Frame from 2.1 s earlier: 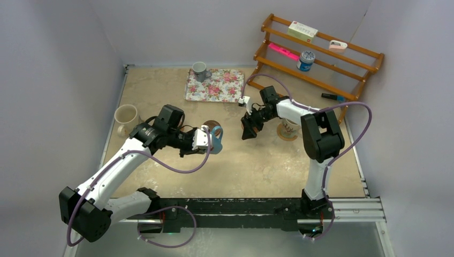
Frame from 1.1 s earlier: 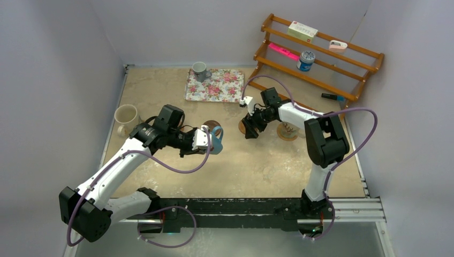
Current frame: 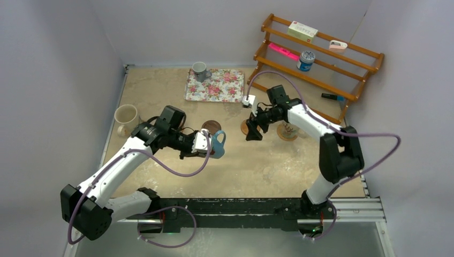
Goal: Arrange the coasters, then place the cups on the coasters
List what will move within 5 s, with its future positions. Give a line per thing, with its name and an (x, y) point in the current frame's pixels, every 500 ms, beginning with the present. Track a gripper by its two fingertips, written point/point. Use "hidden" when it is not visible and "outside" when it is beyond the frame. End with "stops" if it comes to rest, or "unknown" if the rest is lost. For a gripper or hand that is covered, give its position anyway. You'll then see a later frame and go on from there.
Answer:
blue mug: (216, 145) (223, 155) stops
robot's left gripper: (206, 154)/(206, 156) (214, 164)/(213, 166) (220, 158)/(216, 169) (214, 136)/(212, 158) (196, 123)/(201, 144) stops
robot's right gripper: (246, 139)/(249, 127) (247, 144)/(247, 128) (247, 145)/(247, 129) (247, 148)/(247, 132) (242, 158)/(241, 140) (236, 161)/(236, 146) (234, 159)/(234, 147) (232, 161)/(232, 151) (232, 160)/(231, 154) stops

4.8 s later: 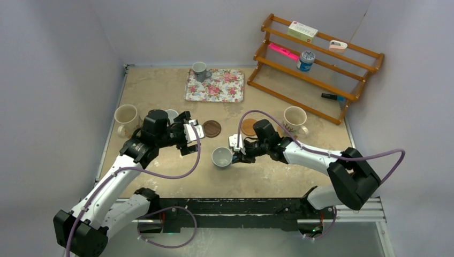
blue mug: (223, 158) (226, 152) (237, 134) (244, 118) (247, 115) (249, 117) (250, 118) stops
robot's right gripper: (232, 161)/(232, 158) (236, 155)/(236, 152) (244, 139)/(245, 137) (249, 124)/(251, 122) (253, 122)/(255, 120) (254, 124)/(256, 122) (255, 124)/(256, 122) stops

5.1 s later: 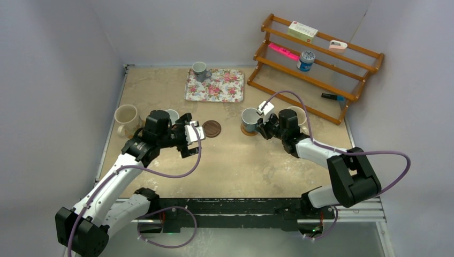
robot's left gripper: (196, 125)/(202, 147) (196, 126)/(202, 147) (196, 126)/(201, 147) (196, 126)/(201, 147) (196, 126)/(201, 147) (196, 126)/(201, 147) (196, 126)/(201, 148) (196, 125)/(201, 147) (194, 112)/(203, 135) (197, 71)/(211, 89) (203, 56)/(217, 71)
robot's right gripper: (256, 127)/(258, 125) (257, 126)/(259, 124) (257, 126)/(259, 124) (257, 126)/(259, 124) (257, 126)/(259, 124) (256, 128)/(260, 123) (253, 129)/(263, 119) (251, 130)/(264, 115) (254, 125)/(266, 107) (266, 123)/(282, 104) (276, 135)/(293, 116)

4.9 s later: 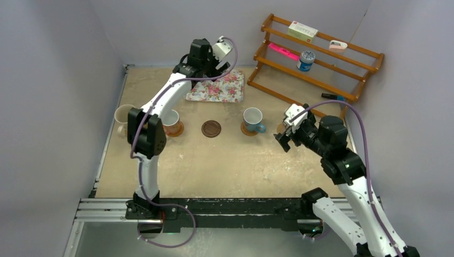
robot's left gripper: (203, 55)/(218, 71) (198, 52)/(213, 64) (198, 55)/(211, 67) (194, 62)/(208, 74) (184, 61)/(200, 72) (181, 63)/(197, 73) (182, 67)/(200, 75) (184, 69)/(201, 75) (186, 72)/(200, 78) (189, 74)/(197, 77) (192, 75)/(197, 77)
robot's right gripper: (275, 133)/(291, 114) (277, 141)/(294, 123) stops

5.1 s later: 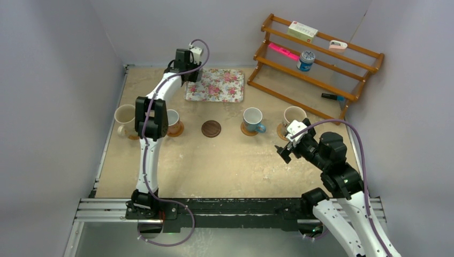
grey mug: (197, 72) (198, 72) (201, 74) (203, 66) (202, 64) (199, 71) (200, 90) (203, 102) (207, 112) (211, 121) (213, 123)
robot's left gripper: (192, 76)/(197, 77) (194, 77)/(196, 78) (197, 78)/(200, 79) (199, 70)/(201, 71) (197, 69)/(199, 70) (193, 75)/(195, 77) (194, 96)/(196, 98) (203, 117)/(205, 119) (203, 120)/(205, 123) (204, 126)/(206, 128) (206, 128)/(208, 130)

